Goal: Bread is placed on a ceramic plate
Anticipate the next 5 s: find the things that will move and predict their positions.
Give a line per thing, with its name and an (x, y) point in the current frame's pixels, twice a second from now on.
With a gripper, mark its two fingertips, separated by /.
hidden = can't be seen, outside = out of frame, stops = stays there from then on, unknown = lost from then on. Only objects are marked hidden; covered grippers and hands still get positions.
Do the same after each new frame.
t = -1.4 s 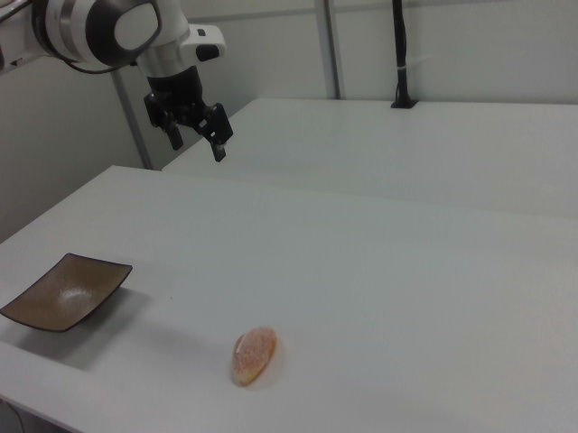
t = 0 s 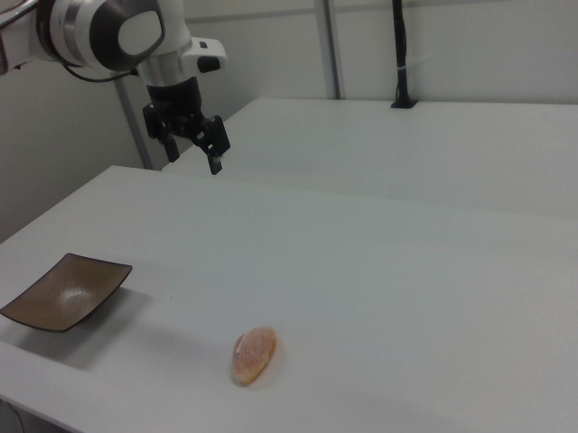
oval bread roll: (254, 355) (254, 355) (254, 355) (254, 355) (254, 355) (254, 355) (254, 355) (253, 356) (248, 349) (232, 312) (198, 263)
gripper: (216, 172)/(178, 161) (208, 187)/(169, 176) (206, 203)/(163, 194) (213, 259)/(168, 253) (235, 309)/(191, 304) (253, 336)/(210, 330) (266, 350)/(225, 344) (270, 356)/(232, 350) (262, 358)/(243, 355) (247, 331)/(235, 330) (213, 267)/(201, 267)

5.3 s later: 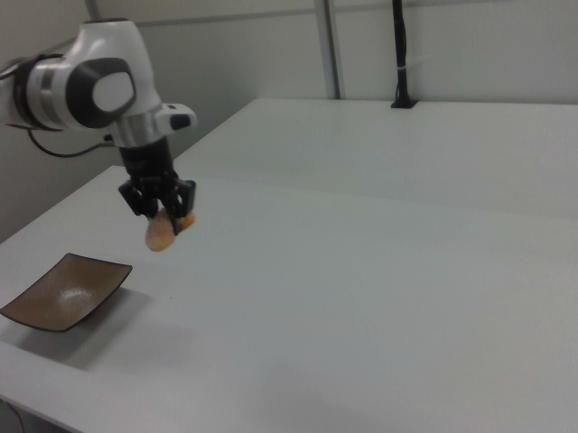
oval bread roll: (169, 228) (99, 227) (64, 239) (62, 264) (60, 287) (62, 292) (64, 296) stops
gripper: (181, 235)/(168, 235) (106, 225)/(93, 225) (62, 246)/(49, 245) (64, 275)/(51, 273) (68, 293)/(56, 290) (73, 303)/(60, 301) (84, 307)/(54, 303) (85, 298)/(51, 292) (85, 262)/(51, 257) (96, 214)/(66, 209) (142, 188)/(114, 178)

